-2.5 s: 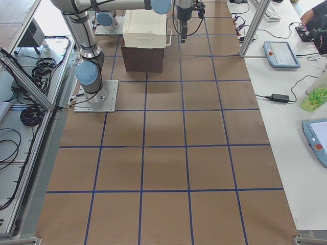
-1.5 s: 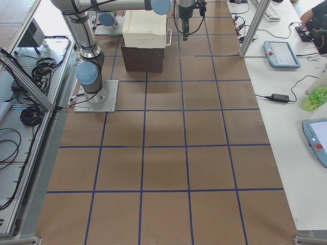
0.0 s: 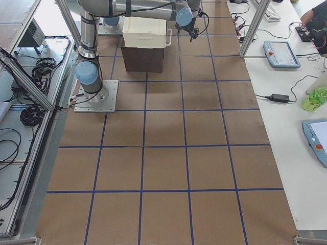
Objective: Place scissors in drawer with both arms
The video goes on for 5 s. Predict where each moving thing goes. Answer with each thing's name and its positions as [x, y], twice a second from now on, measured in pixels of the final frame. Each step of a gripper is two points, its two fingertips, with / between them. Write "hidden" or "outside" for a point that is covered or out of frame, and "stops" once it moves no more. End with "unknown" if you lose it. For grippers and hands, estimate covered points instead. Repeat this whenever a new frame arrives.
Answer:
robot's left gripper: [182, 3]/[174, 7] [182, 8]/[173, 10] [181, 12]/[171, 13] [180, 15]/[171, 15] [181, 17]/[171, 17] [181, 18]/[172, 18] [180, 18]/[173, 18] [179, 18]/[175, 18] [180, 16]/[177, 16] [181, 13]/[178, 13] [182, 11]/[178, 11]
robot's right gripper: [179, 35]/[190, 41] [174, 37]/[186, 44] [171, 40]/[182, 47] [168, 41]/[179, 48] [167, 41]/[178, 48] [167, 42]/[178, 48] [166, 42]/[177, 49] [167, 43]/[177, 50] [167, 44]/[178, 50] [170, 44]/[180, 50] [173, 44]/[184, 50]

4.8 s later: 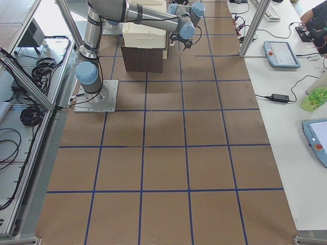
wooden drawer with white handle: [156, 40] [160, 40] [163, 40] [165, 40] [167, 40] [170, 40] [173, 40] [175, 40] [176, 40] [178, 40] [180, 40]
robot's left gripper: [182, 12]/[178, 12] [182, 10]/[179, 10] [182, 8]/[179, 9] [182, 7]/[178, 8] [182, 7]/[179, 8] [183, 5]/[179, 5] [183, 4]/[180, 4] [184, 3]/[180, 3] [184, 2]/[180, 2] stops
robot's right gripper: [172, 45]/[183, 50] [176, 43]/[188, 48] [179, 43]/[190, 48] [181, 43]/[192, 48] [183, 43]/[194, 48] [186, 43]/[197, 48] [188, 43]/[199, 48] [190, 43]/[201, 47] [191, 42]/[203, 47] [193, 42]/[205, 46] [195, 42]/[206, 46]

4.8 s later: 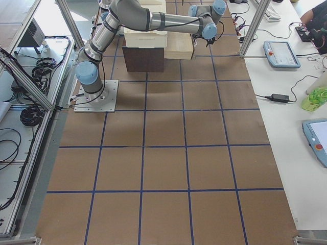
orange-handled scissors: hidden hidden hidden hidden hidden hidden [180, 25] [179, 31] [178, 34] [177, 36] [176, 38]
robot's left gripper: outside/[180, 0] outside/[180, 0] [184, 1]/[180, 2] [184, 5]/[180, 5] [186, 9]/[181, 10] [186, 19]/[182, 19] [183, 28]/[179, 28] [182, 32]/[177, 32] [182, 34]/[177, 34] [185, 26]/[173, 27] [185, 9]/[173, 11]
robot's right gripper: [194, 42]/[206, 46] [195, 41]/[207, 45] [197, 35]/[209, 39] [196, 27]/[209, 33] [187, 32]/[199, 40] [186, 36]/[195, 47] [187, 37]/[191, 47] [186, 32]/[188, 42] stops

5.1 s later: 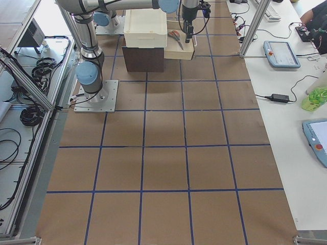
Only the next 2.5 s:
robot's left gripper: [184, 6]/[173, 8] outside outside outside stops

